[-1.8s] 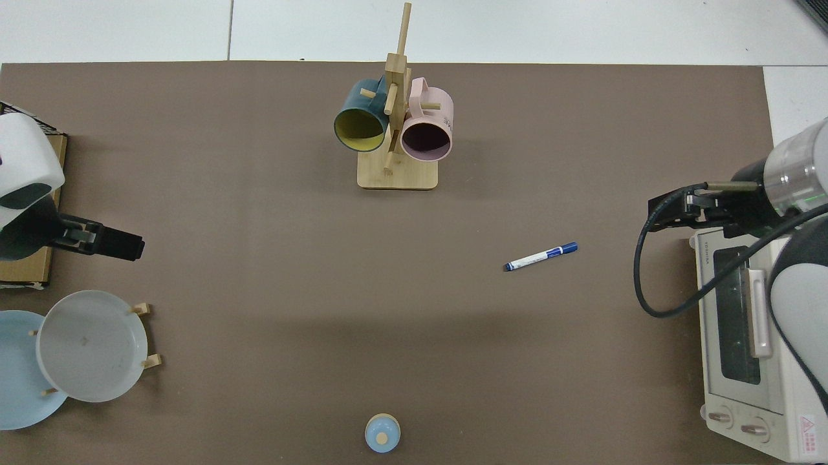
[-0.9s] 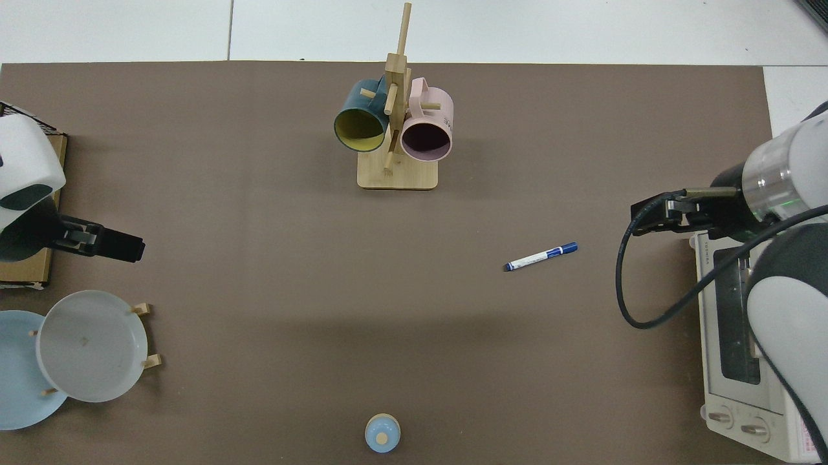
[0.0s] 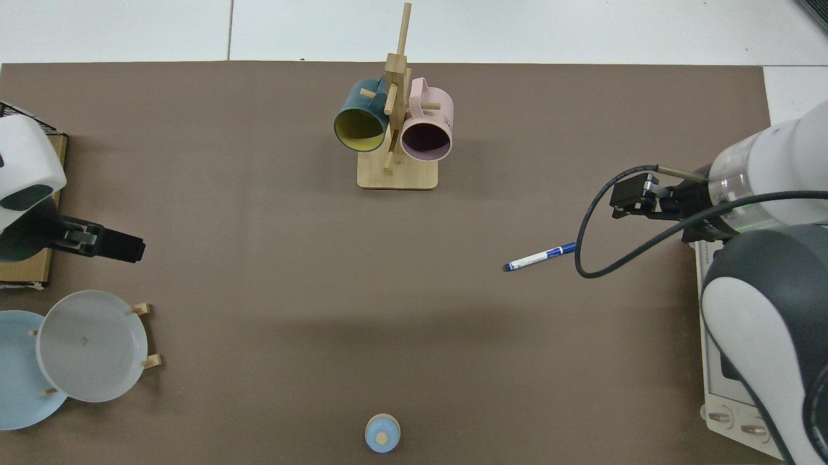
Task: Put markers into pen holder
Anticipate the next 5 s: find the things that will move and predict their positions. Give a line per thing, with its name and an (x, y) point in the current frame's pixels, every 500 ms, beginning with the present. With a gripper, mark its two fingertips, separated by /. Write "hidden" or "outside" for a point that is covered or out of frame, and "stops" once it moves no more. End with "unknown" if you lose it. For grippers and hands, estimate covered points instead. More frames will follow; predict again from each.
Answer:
blue and white marker: (541, 257) (541, 257) (541, 257) (541, 257) (541, 257) (542, 262) (548, 268) (575, 278) (578, 292) (496, 318) (378, 322)
left gripper: (144, 244)/(140, 256) (144, 246)/(140, 258) (144, 247)/(140, 259) (146, 249)/(140, 260) (146, 249)/(141, 261) (145, 249)/(141, 261) (143, 251)/(140, 262) (136, 255)/(132, 267) (130, 260)/(126, 271) (127, 267)/(121, 279) (126, 255)/(129, 283)
right gripper: (613, 191)/(615, 214) (585, 182)/(583, 206) (562, 200)/(558, 221) (553, 228)/(557, 250) (550, 236)/(560, 266) (554, 250)/(559, 269) (557, 259)/(561, 270) (586, 268)/(591, 279) (591, 280)/(596, 292) (511, 305)/(515, 319) (394, 311)/(397, 325)

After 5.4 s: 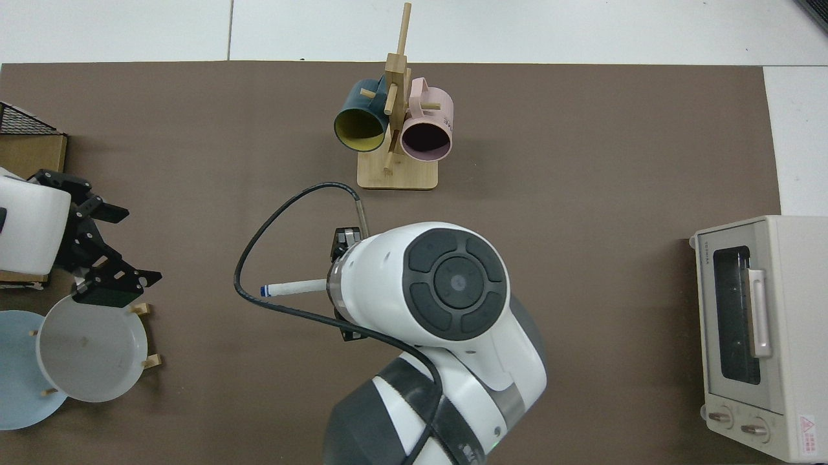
blue and white marker: (313, 285) (284, 282) (271, 291) (269, 296) (270, 293) (273, 289) (277, 285) (267, 276) (197, 258) hidden hidden
left gripper: (127, 213)/(159, 276) (225, 236)/(240, 304) (271, 252)/(285, 310) (283, 264)/(292, 306) (286, 275)/(292, 298) (285, 278)/(289, 293) (280, 278)/(284, 292) (256, 273)/(260, 285) (188, 254)/(191, 266) outside outside
right gripper: (333, 276)/(334, 291) (305, 273)/(306, 287) (296, 280)/(297, 295) (294, 283)/(296, 297) (299, 270)/(304, 303) (304, 258)/(314, 307) (310, 250)/(324, 309) (410, 222)/(433, 273) (495, 214)/(505, 241) (547, 211)/(550, 230) (590, 207)/(591, 225)

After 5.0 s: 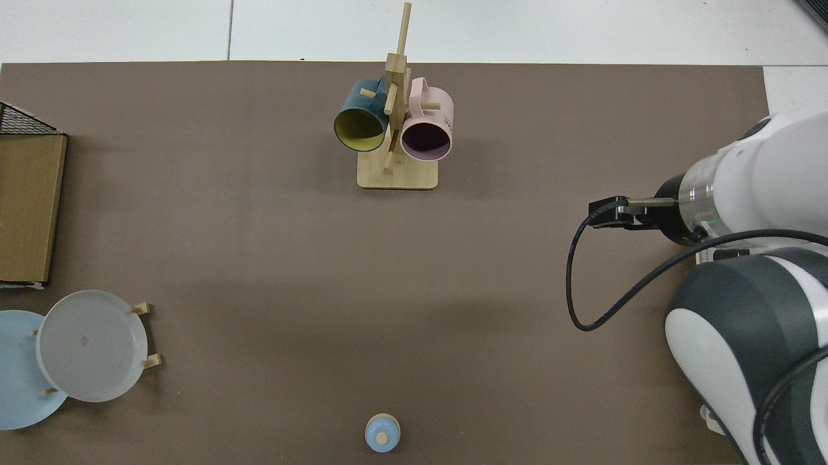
right gripper: (590, 207)/(591, 225) (613, 203)/(615, 221) (630, 192)/(634, 213) stops

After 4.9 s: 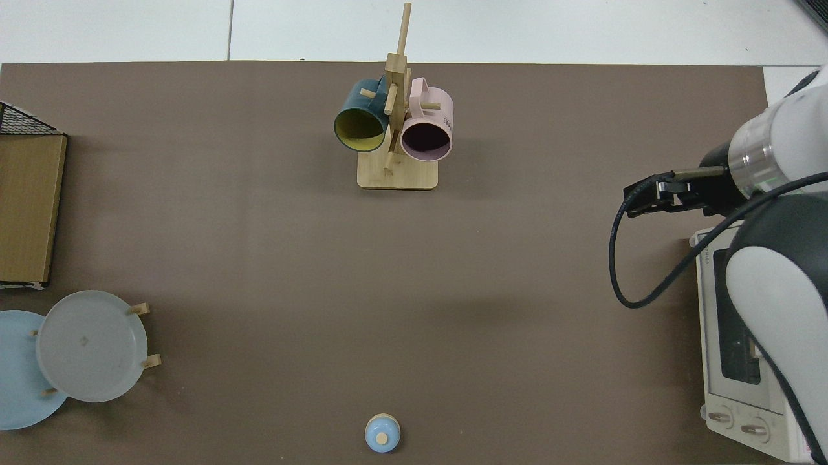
left gripper: outside outside outside outside outside outside (83, 240)/(74, 256) (141, 234)/(138, 245) (174, 233)/(171, 245) (172, 239)/(169, 253) (168, 234)/(165, 248)

